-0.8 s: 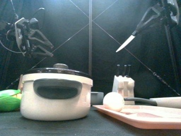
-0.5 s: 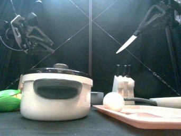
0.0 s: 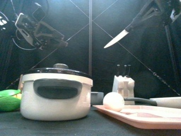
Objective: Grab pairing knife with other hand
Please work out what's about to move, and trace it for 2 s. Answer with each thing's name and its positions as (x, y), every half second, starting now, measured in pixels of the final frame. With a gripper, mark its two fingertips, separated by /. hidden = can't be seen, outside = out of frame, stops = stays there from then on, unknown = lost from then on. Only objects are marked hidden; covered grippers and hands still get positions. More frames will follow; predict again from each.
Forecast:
paring knife with white blade: (122, 34) (115, 35) (113, 35) (112, 36) (112, 43)
left gripper: (64, 37)/(67, 45) (87, 45)/(90, 52) (95, 45)/(97, 51) (98, 48)/(99, 51) (97, 52)/(97, 54)
right gripper: (129, 27)/(131, 29) (123, 26)/(125, 29) (120, 27)/(122, 29) (119, 28)/(121, 30) (121, 37)/(123, 40)

